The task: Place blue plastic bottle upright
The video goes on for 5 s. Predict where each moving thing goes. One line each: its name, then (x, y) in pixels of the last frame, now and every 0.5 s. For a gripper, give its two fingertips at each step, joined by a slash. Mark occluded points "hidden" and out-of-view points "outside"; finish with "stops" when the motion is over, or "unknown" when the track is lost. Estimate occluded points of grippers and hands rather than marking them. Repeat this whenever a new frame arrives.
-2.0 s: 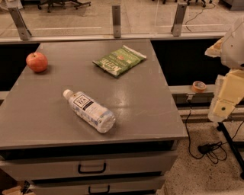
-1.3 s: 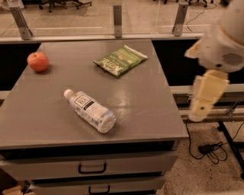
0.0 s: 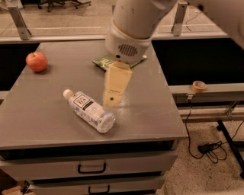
clear plastic bottle with blue and white label: (91, 112) (91, 112) (91, 112) (90, 111) (90, 111) (89, 95) (78, 67) (64, 41) (59, 34) (64, 43) (69, 53)
robot gripper with yellow fingers: (109, 110)/(116, 55) (80, 108)/(104, 62) (70, 108)/(97, 71) (70, 108)/(91, 82) (70, 109)/(86, 93) (69, 91)/(82, 77) (56, 62)/(69, 48) (37, 25)/(51, 13) (32, 10)/(43, 1) (40, 24)/(50, 13) (49, 37)/(56, 25)

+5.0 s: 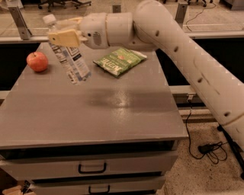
clear plastic bottle with blue and white label: (69, 53) (86, 58) (98, 59) (95, 64) (96, 68) (99, 69) (101, 69) (100, 70) (99, 75) (99, 78) (99, 78)
robot gripper with yellow fingers: (49, 37)/(56, 25) (71, 45)/(80, 31) (85, 48)/(96, 33) (83, 53)/(93, 38) (85, 58)/(93, 42) (90, 59)/(100, 44) (94, 59)/(104, 43) (91, 62)/(101, 45) (92, 74)/(98, 42) (99, 80)/(103, 35) (115, 73)/(123, 24)

